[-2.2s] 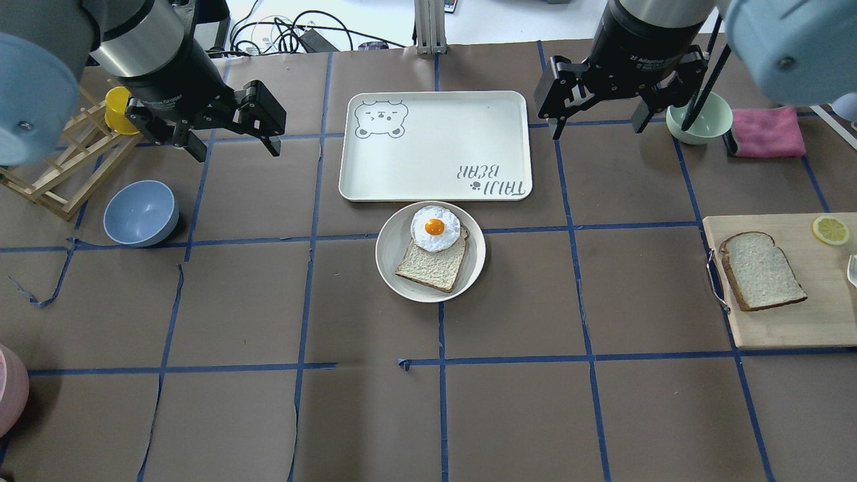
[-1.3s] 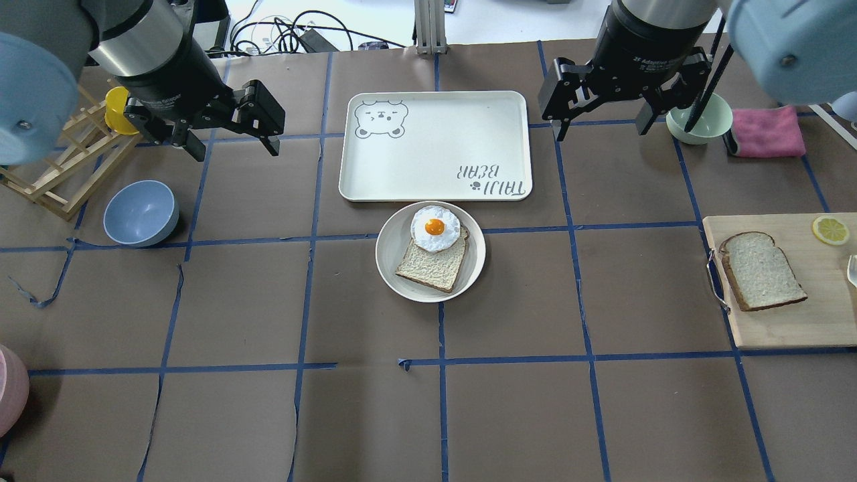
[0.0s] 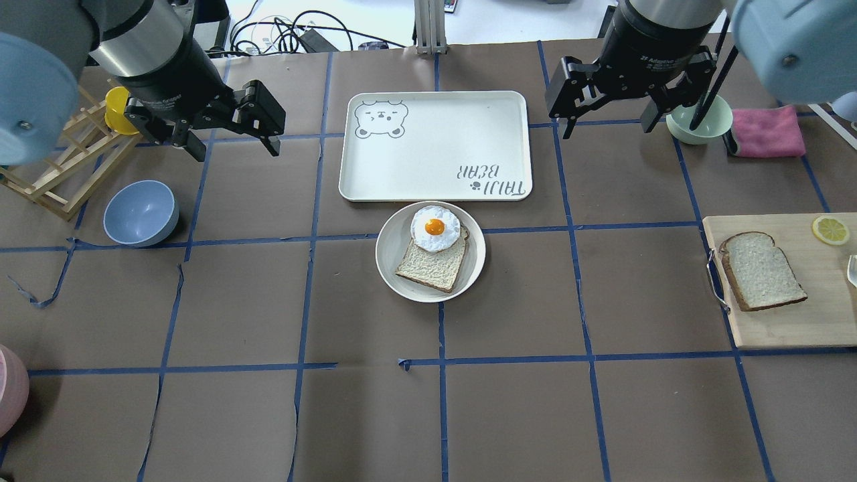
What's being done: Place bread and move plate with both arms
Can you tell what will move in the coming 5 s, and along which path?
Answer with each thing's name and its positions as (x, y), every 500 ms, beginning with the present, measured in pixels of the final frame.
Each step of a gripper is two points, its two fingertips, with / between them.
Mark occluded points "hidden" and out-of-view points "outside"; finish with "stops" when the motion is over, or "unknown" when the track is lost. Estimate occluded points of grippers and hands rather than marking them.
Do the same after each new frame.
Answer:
bread slice with dark crust: (762, 272) (762, 272) (762, 272) (762, 272) (762, 272) (761, 272) (759, 274) (765, 272) (776, 266) (768, 232) (748, 185)
robot's right gripper: (567, 132)/(642, 127) (638, 125)/(709, 122) (728, 152)/(781, 151) (759, 209)/(797, 201) (751, 238)/(786, 231) (748, 254)/(780, 247) (761, 265)/(779, 261) (781, 268)/(786, 267) (792, 259)/(799, 257) (798, 226)/(804, 224) (765, 165)/(772, 164)

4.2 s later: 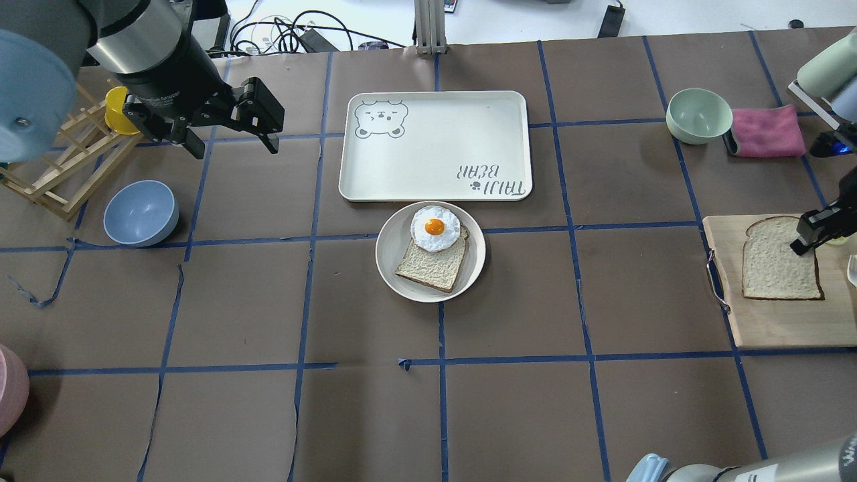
bread slice with dark crust: (781, 260) (760, 213) (719, 177) (621, 186) (522, 212) (431, 237) (425, 243) (420, 244) stops
robot's left gripper: (205, 153)/(273, 148) (207, 154)/(275, 148) (207, 155)/(275, 149) (207, 156)/(275, 150) (207, 157)/(274, 151) (206, 156)/(274, 151) (207, 157)/(274, 152) (206, 158)/(274, 152) (209, 161)/(276, 155) (237, 196)/(299, 184) (288, 235)/(337, 210)
robot's right gripper: (796, 250)/(802, 249) (793, 196)/(800, 195) (718, 159)/(725, 158) (539, 175)/(546, 176) (459, 218)/(465, 219) (436, 226)/(442, 227) (436, 234)/(442, 235) (433, 221)/(454, 224) (442, 155)/(493, 161) (541, 97)/(604, 94) (605, 126)/(678, 117)

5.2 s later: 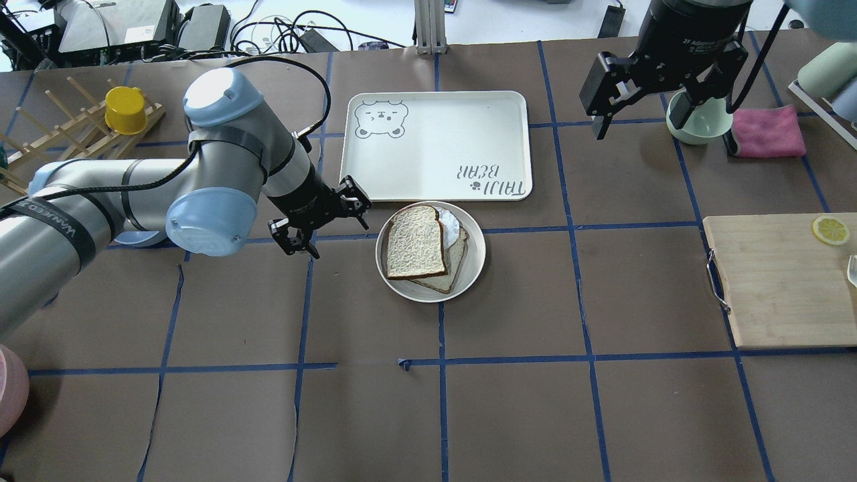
bread slice with dark crust: (416, 244) (416, 244) (416, 244) (409, 243) (403, 235) (408, 224) (412, 194) (415, 149) (417, 132) (420, 138) (420, 139)
round white plate: (430, 252) (430, 252) (430, 252) (424, 248) (418, 238) (422, 228) (425, 198) (426, 152) (428, 133) stops
pale bread slice: (433, 258) (433, 258) (433, 258) (428, 253) (422, 238) (426, 229) (429, 200) (431, 155) (433, 136) stops
fried egg: (435, 228) (435, 228) (435, 228) (427, 224) (415, 214) (417, 204) (421, 175) (422, 132) (423, 115) (424, 121) (424, 123)
robot's left gripper: (314, 250)/(359, 224) (338, 267)/(379, 244) (351, 271)/(379, 256) (357, 271)/(382, 258) (369, 262)/(373, 259) (371, 249)/(373, 247) (374, 226)/(376, 225) (376, 174)/(378, 173) (384, 152)/(386, 150) (386, 162)/(390, 158) (364, 155)/(395, 131)
robot's right gripper: (600, 132)/(673, 123) (578, 119)/(648, 114) (585, 110)/(655, 104) (598, 110)/(671, 102) stops

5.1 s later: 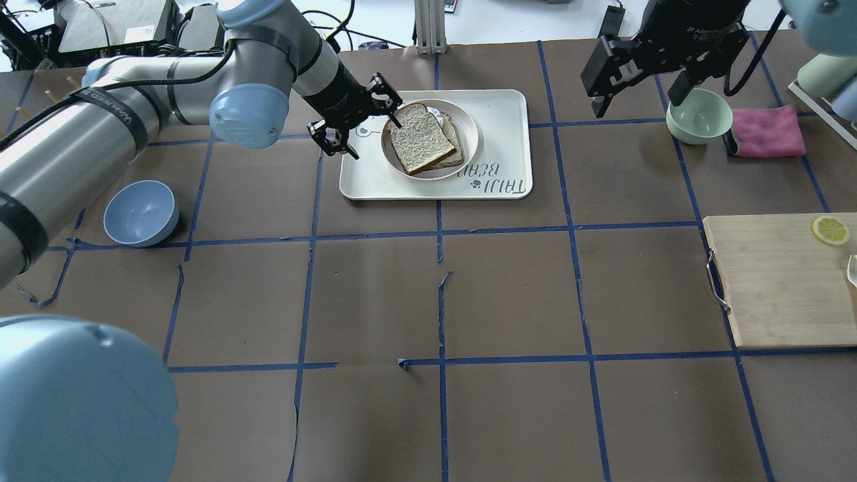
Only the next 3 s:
robot's left gripper: (359, 154)/(395, 127) (326, 167)/(377, 132) (266, 209)/(332, 186) (225, 165)/(292, 163) (213, 146)/(281, 144) (196, 148)/(266, 146) (196, 149)/(266, 146)
robot's right gripper: (599, 111)/(670, 101) (599, 110)/(669, 100) (599, 109)/(670, 99) (599, 109)/(670, 99) (599, 109)/(670, 99) (598, 105)/(669, 95) (596, 93)/(668, 86)

